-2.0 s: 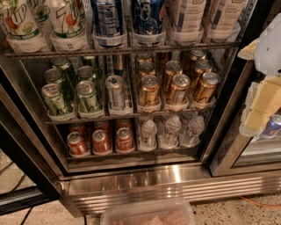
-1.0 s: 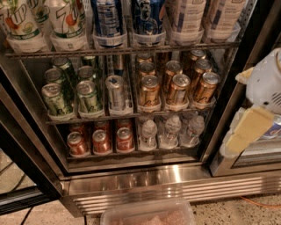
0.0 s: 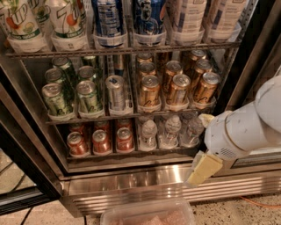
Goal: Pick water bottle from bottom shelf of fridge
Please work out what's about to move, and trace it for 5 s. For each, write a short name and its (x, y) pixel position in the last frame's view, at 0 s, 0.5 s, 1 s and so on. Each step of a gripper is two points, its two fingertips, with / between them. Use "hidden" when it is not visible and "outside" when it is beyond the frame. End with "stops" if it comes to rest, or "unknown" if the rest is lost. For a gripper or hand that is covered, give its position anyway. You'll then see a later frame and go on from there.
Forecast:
robot gripper: (189, 185)/(199, 116) (186, 185)/(200, 119) (174, 194)/(194, 133) (160, 188)/(190, 135) (151, 180)/(187, 134) (145, 176)/(183, 134) (141, 174)/(180, 135) (137, 172)/(175, 137) (132, 165)/(161, 138) (133, 157)/(156, 140) (132, 156)/(156, 140)

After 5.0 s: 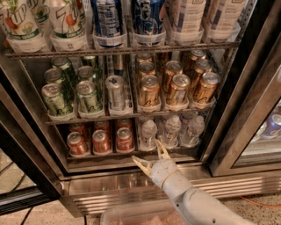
robot gripper: (132, 156)/(156, 140) (133, 155)/(157, 140) (135, 154)/(158, 139) (136, 149)/(159, 136) (137, 144)/(161, 132) (138, 140)/(161, 130) (136, 139)/(160, 129) (136, 138)/(161, 129) (137, 138)/(160, 129) (138, 137)/(157, 129) (138, 137)/(156, 130)

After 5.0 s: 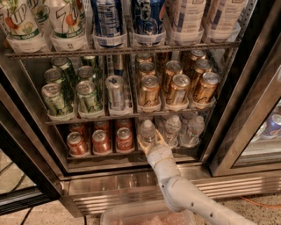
clear water bottle: (148, 134) (148, 136) (148, 136) (151, 138) (154, 141) (158, 144) (160, 145) (164, 139) (167, 133) (168, 131) (166, 139)
robot gripper: (138, 137)/(156, 130) (139, 138)/(157, 130) (139, 138)/(157, 130) (141, 142)/(160, 133) (143, 146)/(164, 135) (146, 151)/(168, 137) (148, 152)/(170, 138) (152, 148)/(174, 131) (158, 143)/(176, 125) (160, 142)/(177, 120) (161, 152)/(174, 125)

